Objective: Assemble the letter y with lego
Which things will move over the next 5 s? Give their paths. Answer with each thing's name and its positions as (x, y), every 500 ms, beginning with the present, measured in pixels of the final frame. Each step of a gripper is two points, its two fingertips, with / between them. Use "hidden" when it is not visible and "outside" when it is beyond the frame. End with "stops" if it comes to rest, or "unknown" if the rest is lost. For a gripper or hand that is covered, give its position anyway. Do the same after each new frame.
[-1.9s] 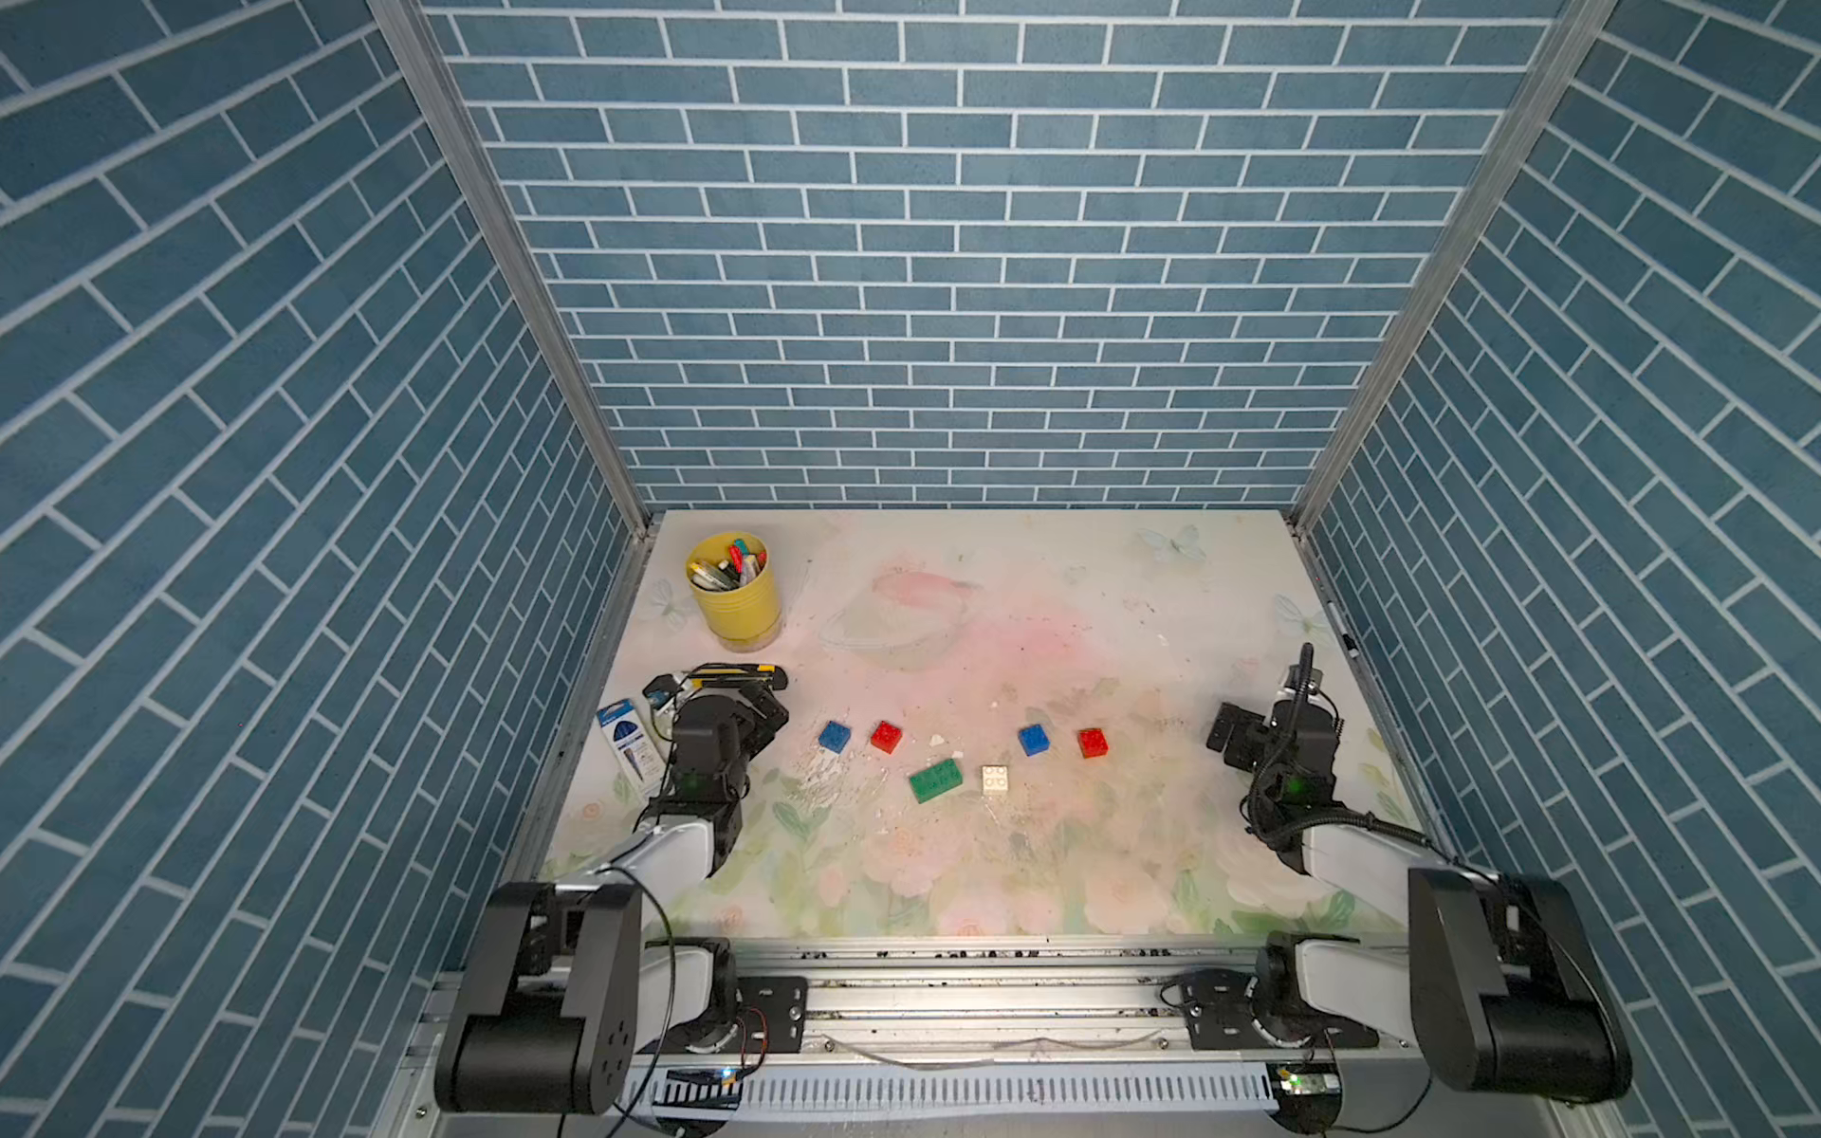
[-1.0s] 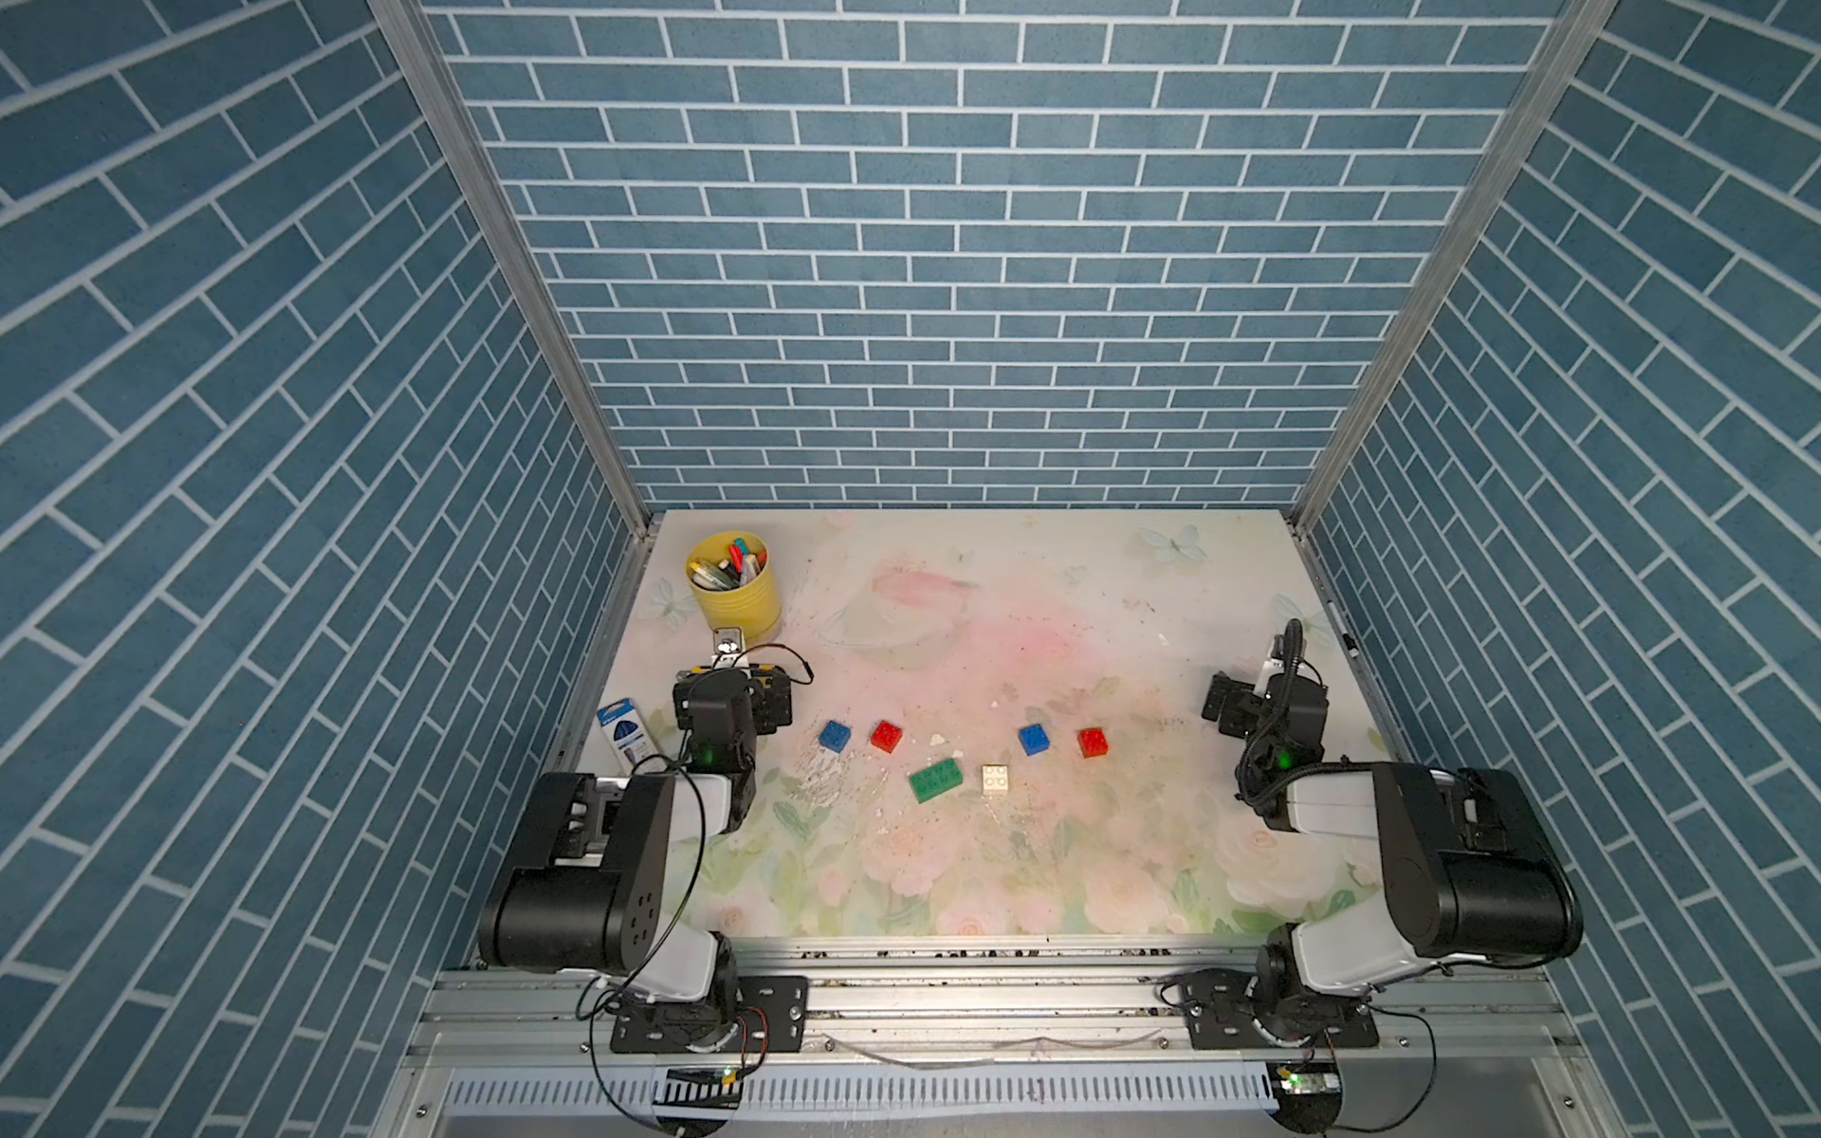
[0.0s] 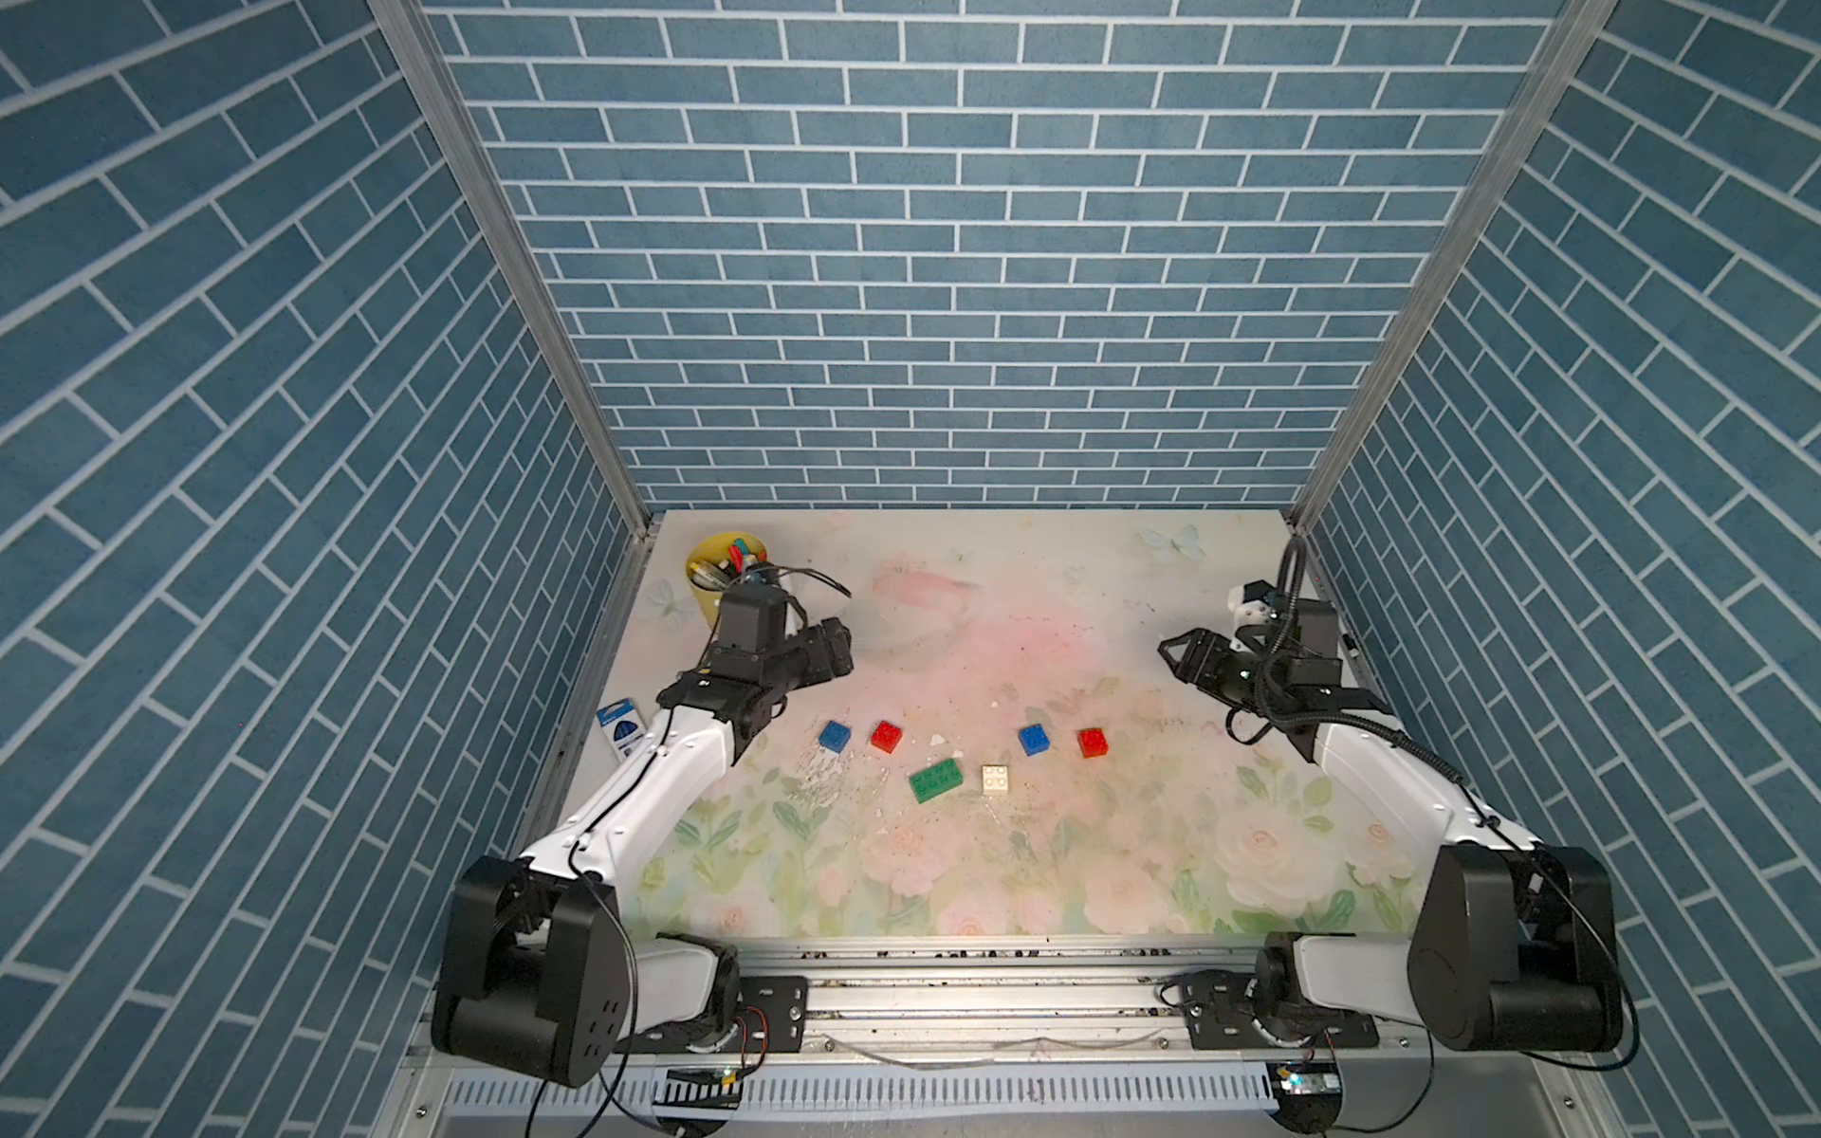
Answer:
red square lego brick: (1093, 743) (1093, 743) (1093, 743) (1093, 743) (1091, 743) (1080, 747) (1067, 747) (1053, 746) stops
robot's left gripper: (790, 648)/(847, 633) (872, 712)/(916, 707) (904, 733)/(947, 731) (912, 741)/(956, 739) (913, 746)/(957, 745) stops
robot's right gripper: (1159, 646)/(1189, 663) (1108, 718)/(1146, 723) (1083, 746)/(1122, 744) (1078, 745)/(1109, 743) (1077, 742)/(1101, 740) (1072, 747)/(1091, 744) (1053, 732)/(1072, 729) (1037, 741)/(1055, 737) stops

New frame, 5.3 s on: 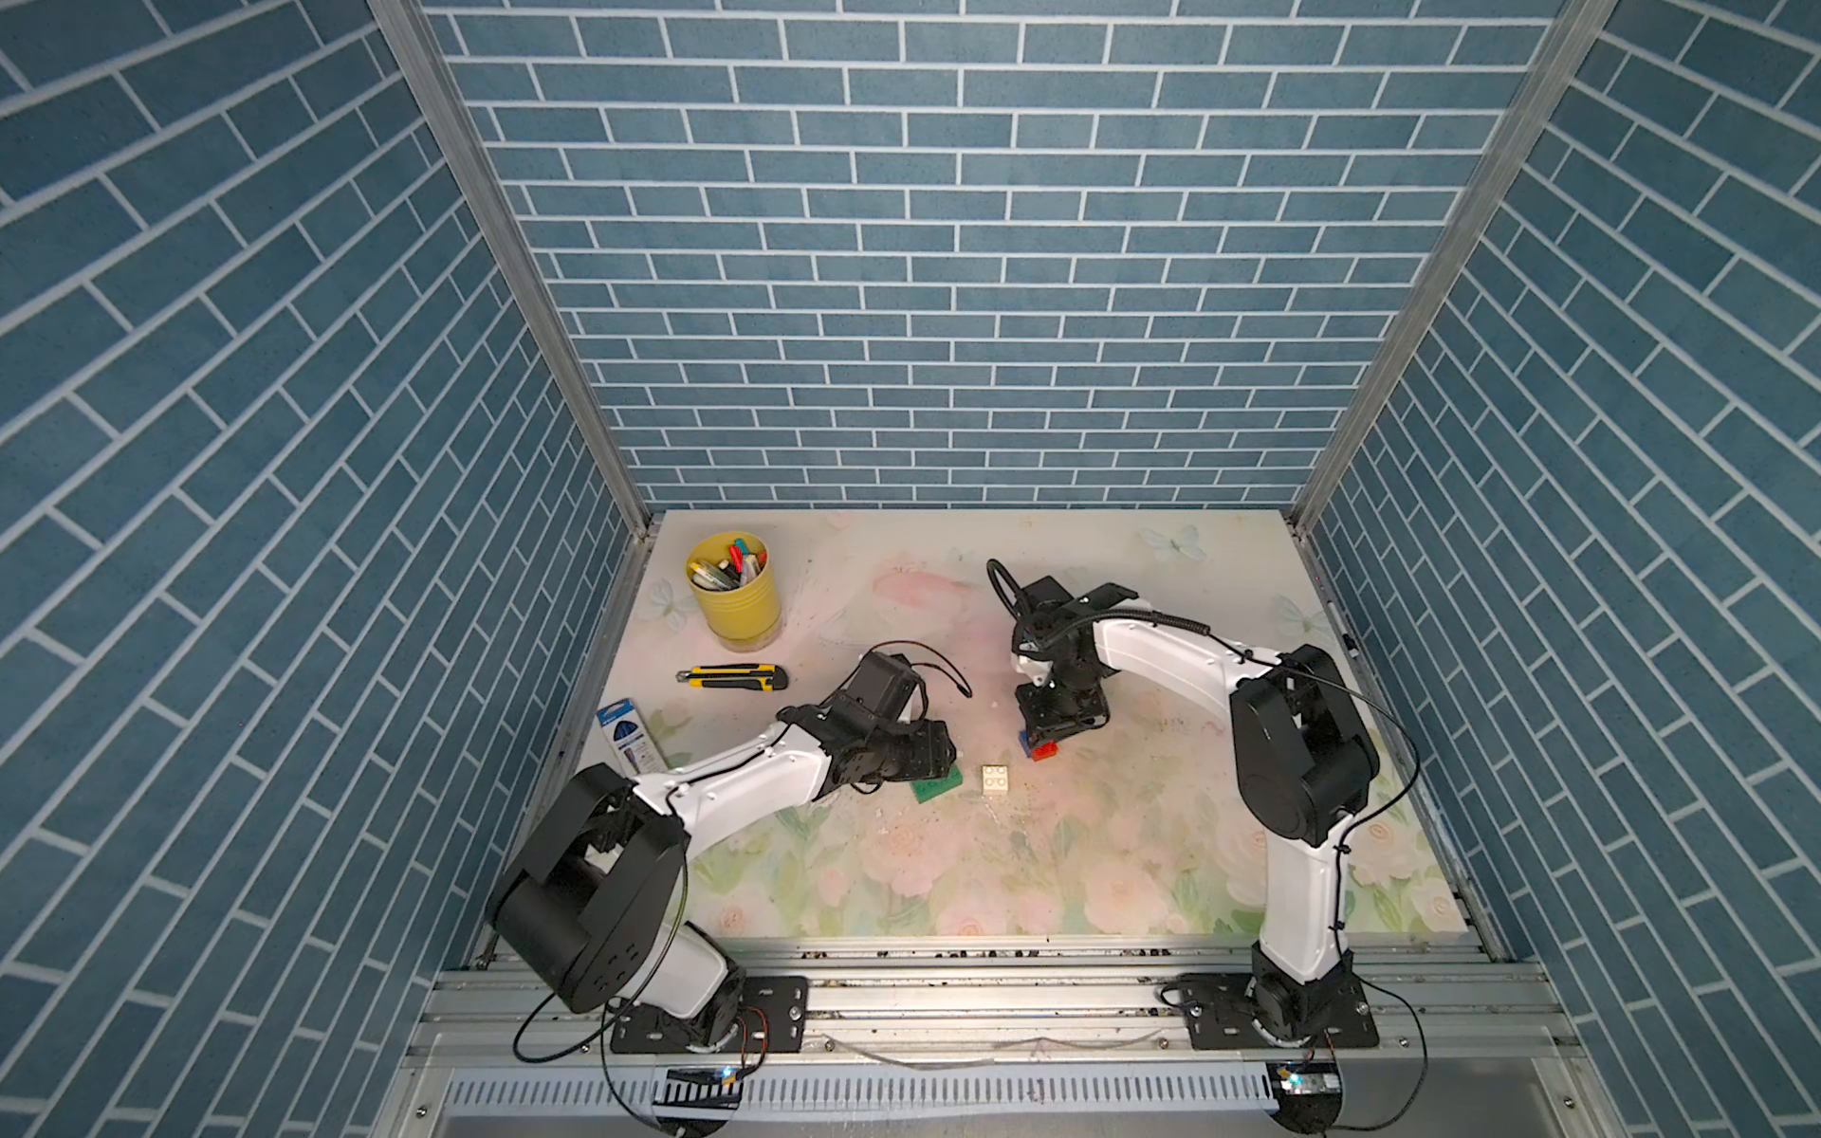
red square lego brick: (1041, 745) (1041, 745) (1041, 745) (1060, 740) (1082, 735) (1084, 731) (1084, 731) (1084, 731) hidden hidden hidden
blue square lego brick: (1033, 740) (1033, 740) (1033, 740) (1052, 734) (1076, 728) (1078, 725) hidden hidden hidden hidden hidden
green long lego brick: (936, 780) (936, 780) (936, 780) (936, 780) (936, 780) (936, 780) (939, 780) (949, 781) (960, 782) (969, 782) (987, 782)
robot's left gripper: (911, 758)/(955, 754) (910, 760)/(955, 755) (910, 759)/(955, 755) (910, 759)/(954, 754) (911, 758)/(956, 754) (905, 761)/(952, 756) (901, 780)/(943, 774) (926, 768)/(965, 764) (932, 772)/(971, 769) (952, 780)/(988, 779) (959, 777)/(999, 779)
robot's right gripper: (1033, 747)/(1050, 742) (1032, 748)/(1049, 744) (1031, 746)/(1049, 742) (1050, 737)/(1069, 733) (1074, 732)/(1093, 730) (1075, 725)/(1111, 720) (1066, 725)/(1102, 721) (1047, 751)/(1080, 748) (1028, 760)/(1065, 759) stops

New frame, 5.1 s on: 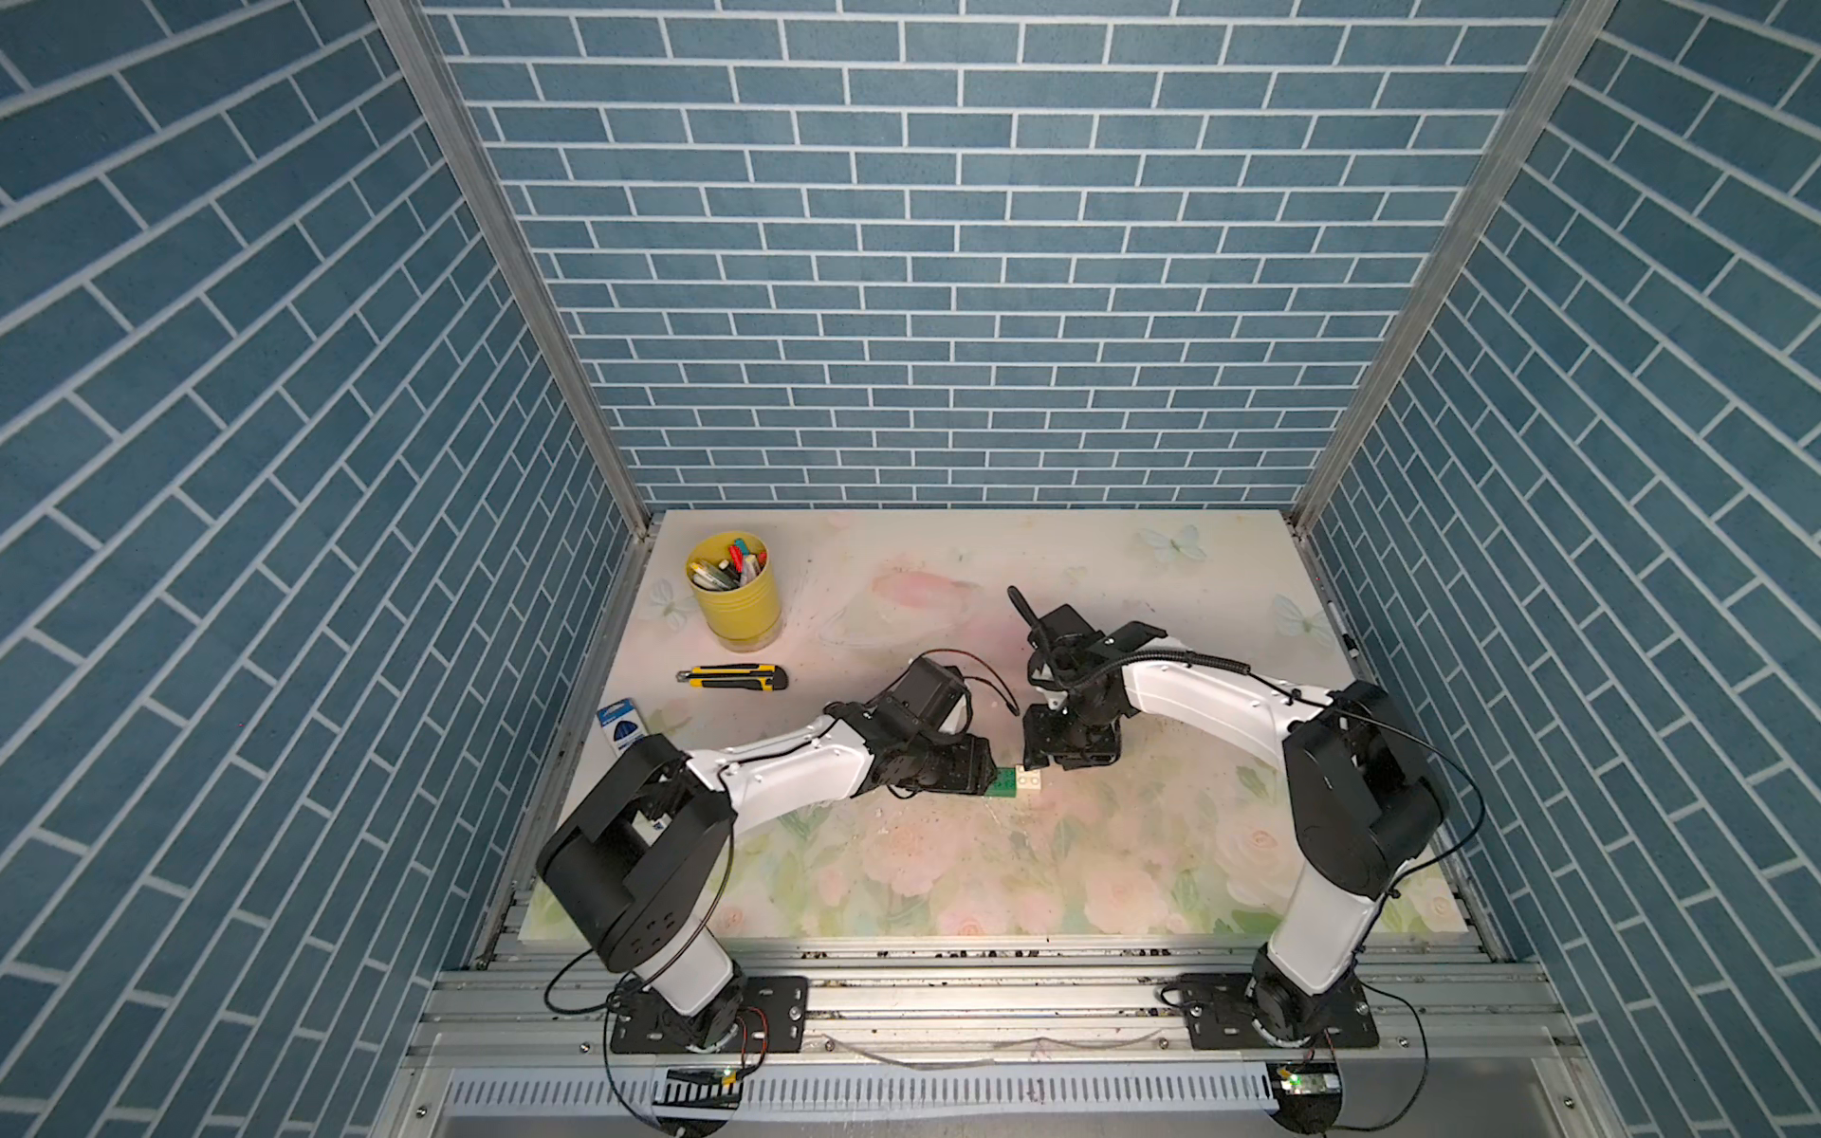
robot's left gripper: (955, 773)/(996, 775) (937, 779)/(980, 782) (936, 777)/(978, 779) (934, 779)/(977, 782) (931, 781)/(974, 783) (923, 777)/(967, 779) (900, 786)/(944, 786) (891, 796)/(935, 796) stops
robot's right gripper: (1026, 766)/(1062, 767) (1022, 780)/(1052, 780) (1032, 777)/(1062, 777) (1025, 776)/(1062, 775) (1025, 780)/(1054, 779) (1035, 779)/(1057, 778) (1010, 763)/(1032, 763) stops

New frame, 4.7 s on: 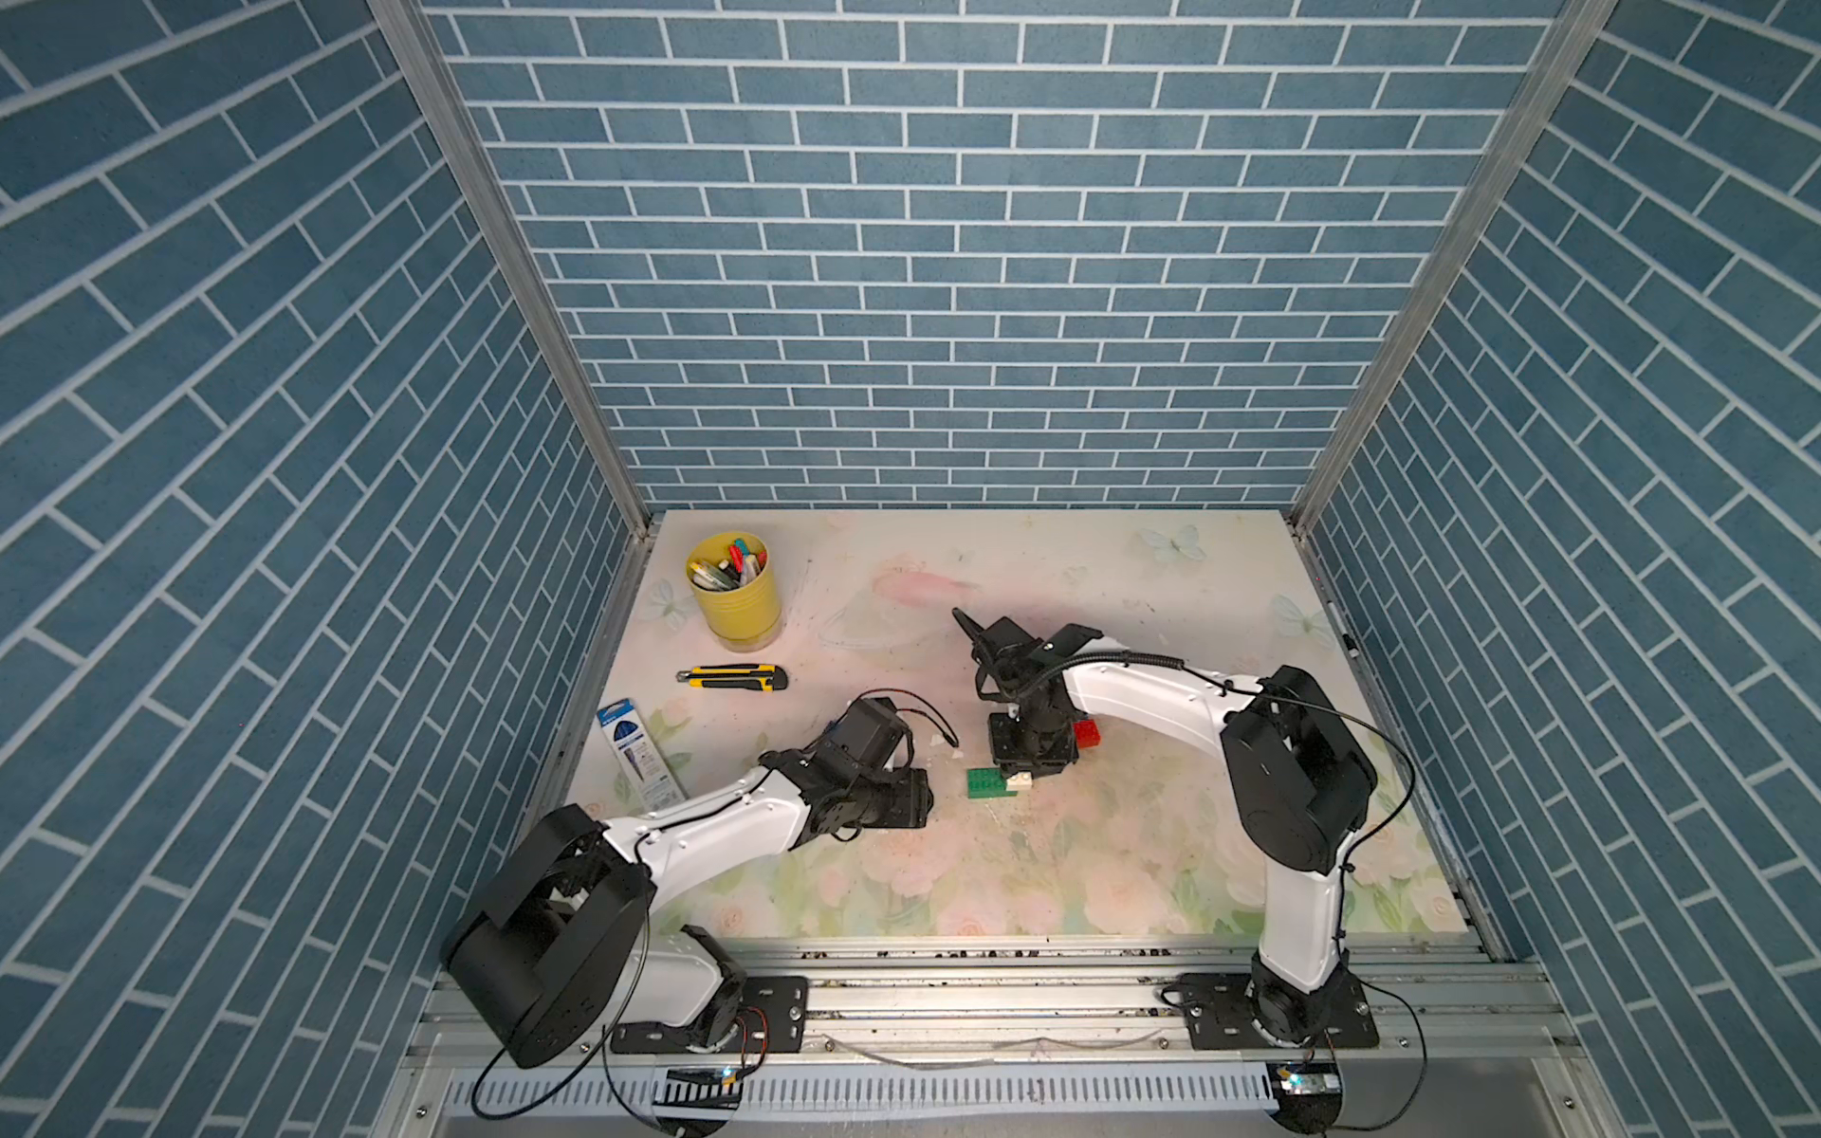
robot's left gripper: (888, 801)/(932, 801) (888, 801)/(932, 801) (889, 796)/(933, 795) (894, 777)/(939, 777) (879, 748)/(926, 746) (871, 723)/(919, 722) (876, 728)/(913, 728) (877, 736)/(906, 737) (878, 740)/(900, 741) (886, 733)/(909, 734) (896, 750)/(919, 750)
robot's right gripper: (1007, 775)/(1029, 775) (1007, 774)/(1029, 774) (1022, 749)/(1044, 750) (1009, 747)/(1041, 748) (1014, 748)/(1047, 749) (1026, 752)/(1060, 753) (1027, 751)/(1061, 751) (1030, 750)/(1063, 751) (1035, 748)/(1067, 749) (1053, 748)/(1080, 748) (1041, 760)/(1065, 759)

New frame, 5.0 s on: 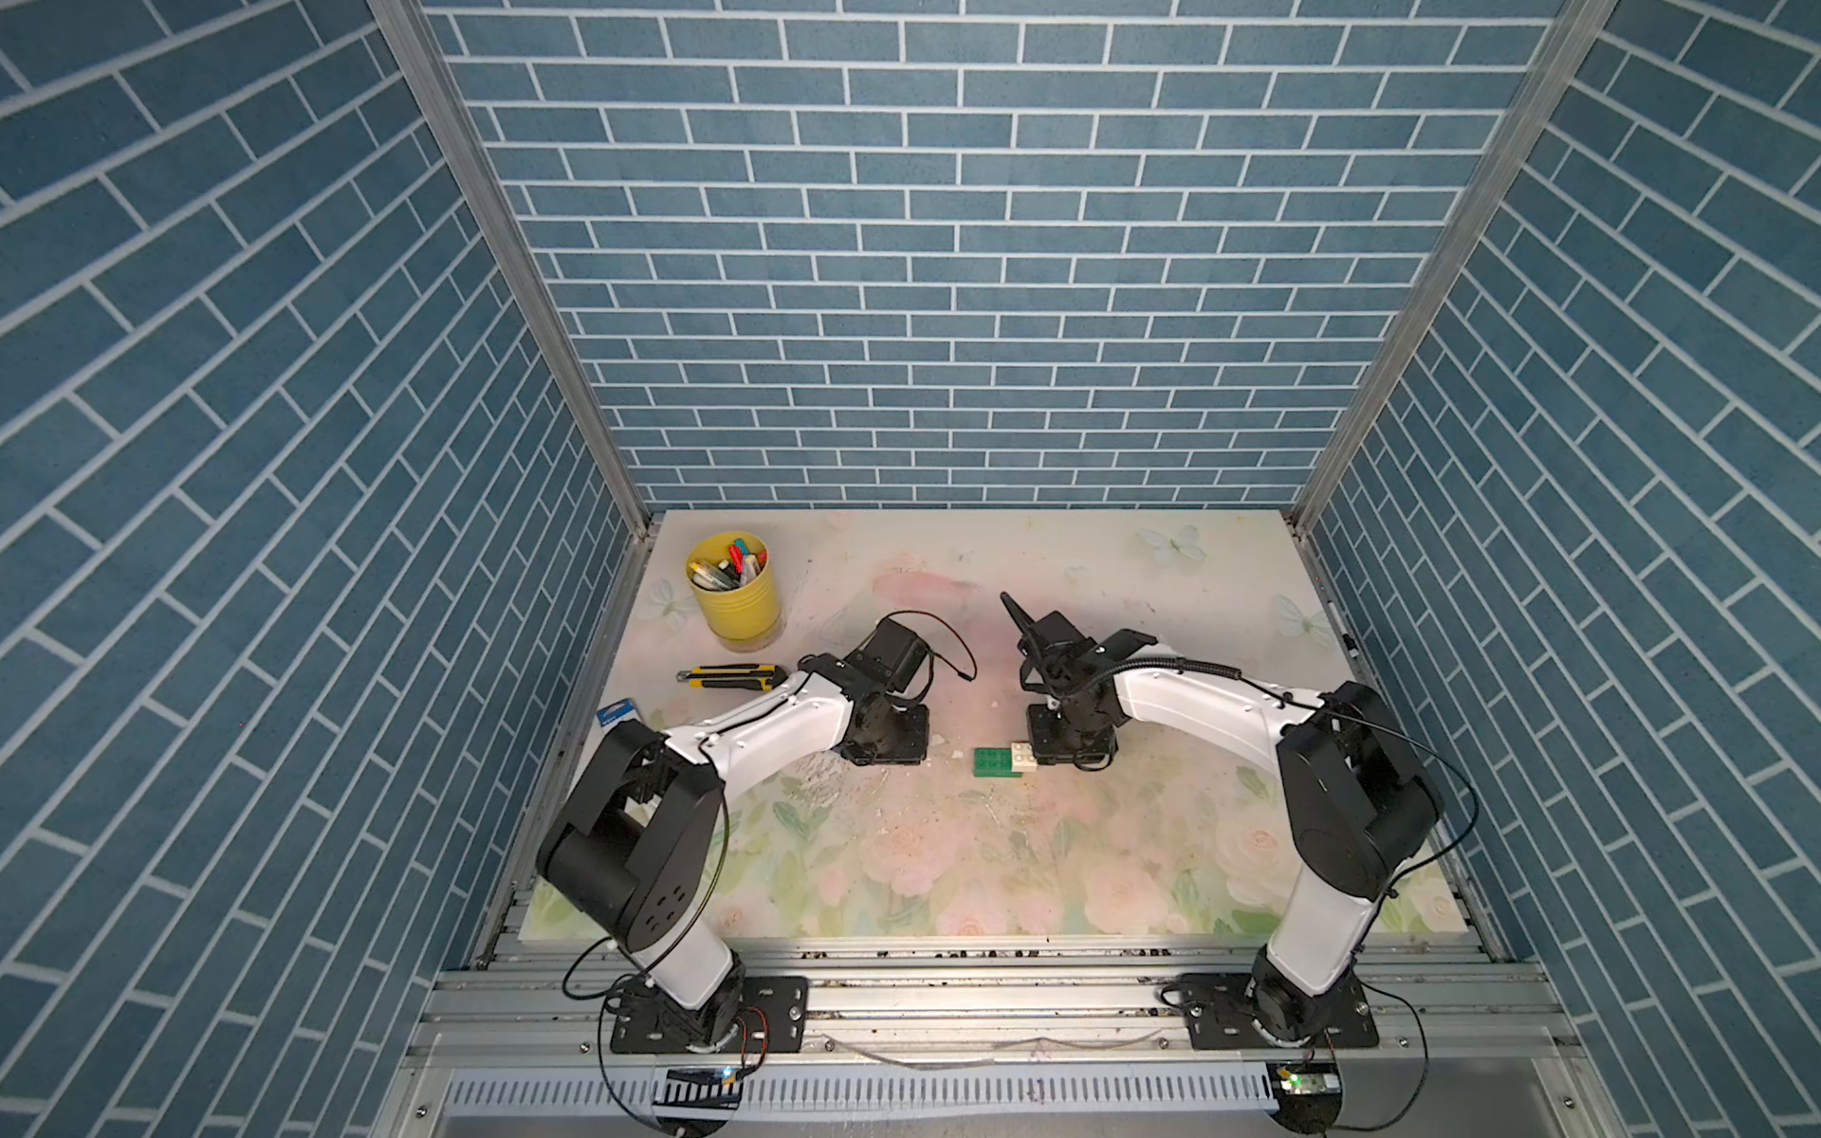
robot's left gripper: (897, 750)/(920, 750) (929, 757)/(951, 757) (953, 755)/(976, 755) stops

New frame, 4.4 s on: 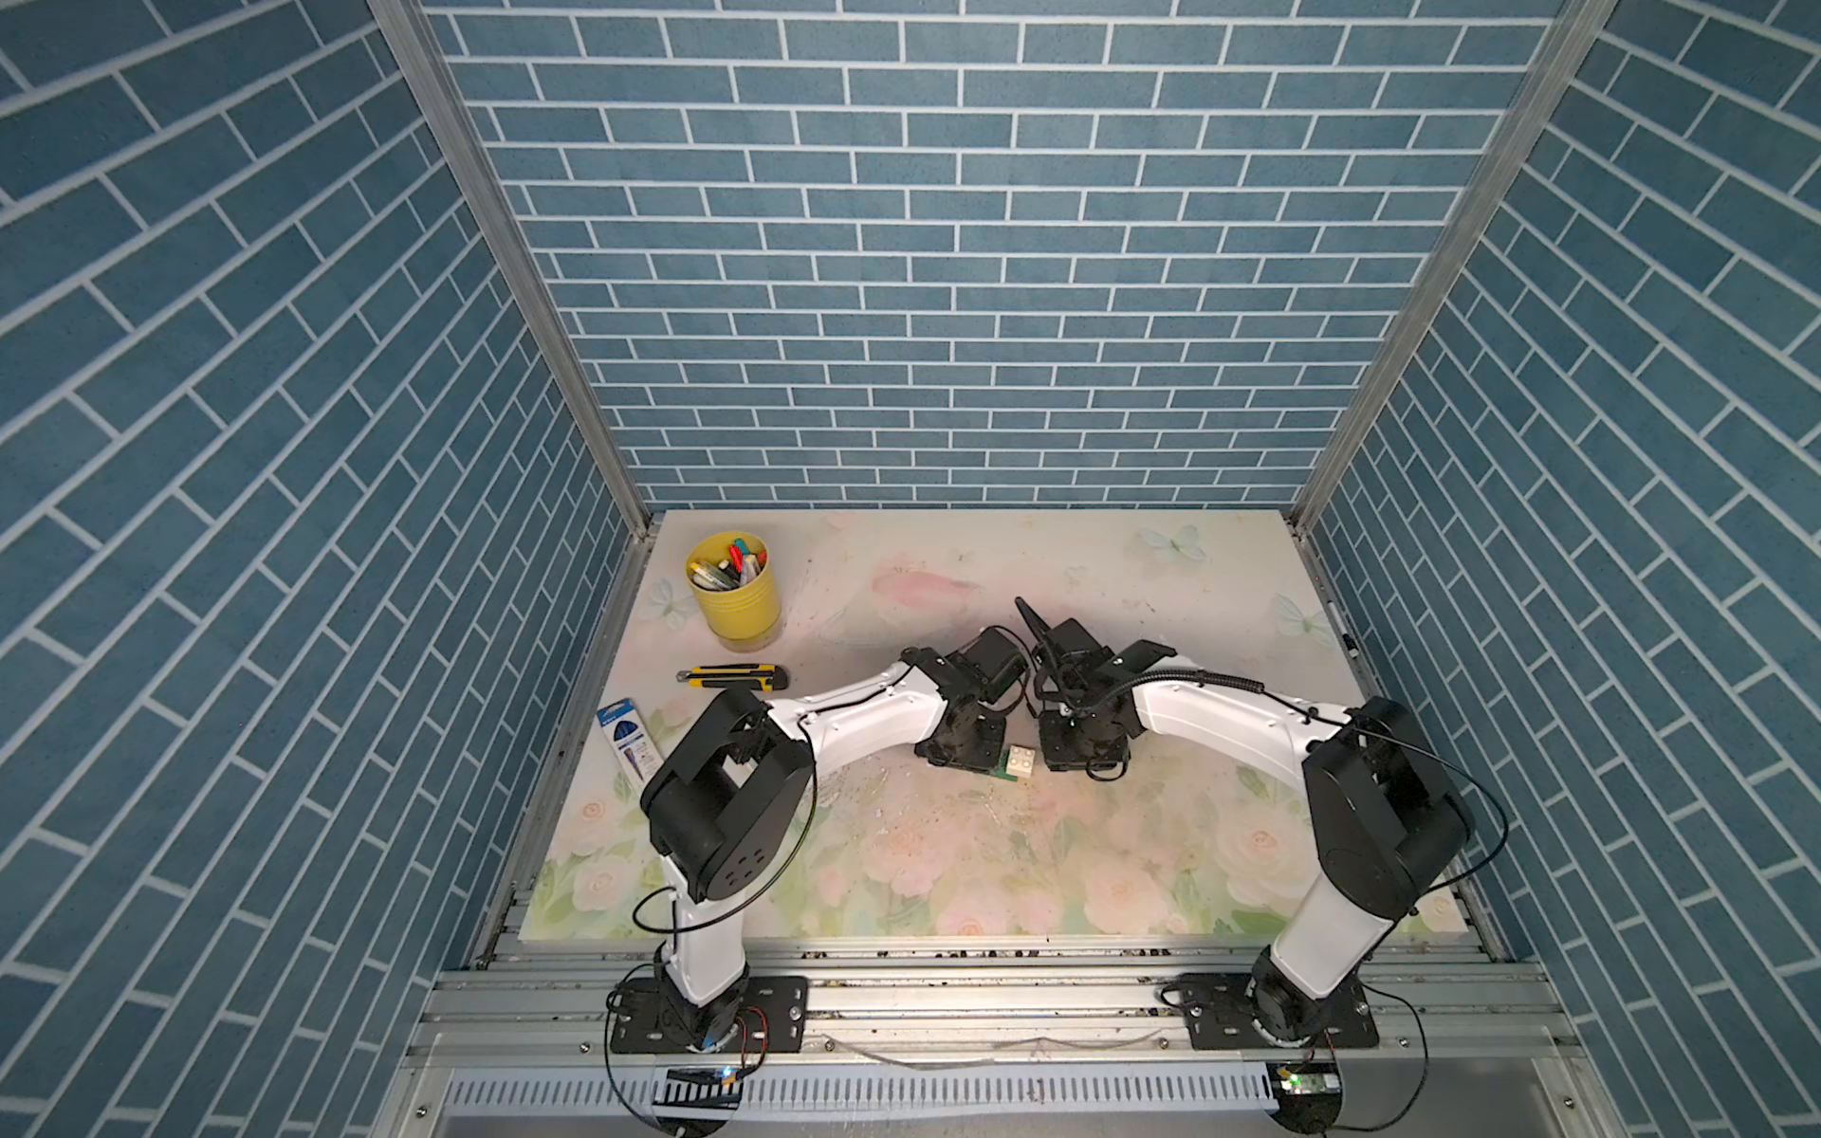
green long lego brick: (993, 762) (992, 761) (991, 760) (976, 748) (965, 743) stops
white square lego brick: (1021, 762) (1019, 762) (1017, 762) (1000, 749) (990, 741) stops
robot's left gripper: (961, 755)/(984, 759) (962, 756)/(986, 761) (963, 756)/(985, 761) (940, 740)/(963, 746) (927, 729)/(956, 737) (899, 710)/(941, 718) (822, 708)/(873, 708) (816, 726)/(862, 726) (838, 744)/(859, 743) (881, 762)/(904, 765) (871, 768)/(904, 773)
robot's right gripper: (1049, 763)/(1074, 763) (1050, 763)/(1075, 762) (1054, 758)/(1079, 758) (1055, 757)/(1080, 757) (1054, 756)/(1081, 756) (1054, 755)/(1081, 755) (1050, 756)/(1080, 756) (1049, 756)/(1079, 756) (1049, 756)/(1079, 756) (1045, 749)/(1074, 748) (1023, 728)/(1054, 727)

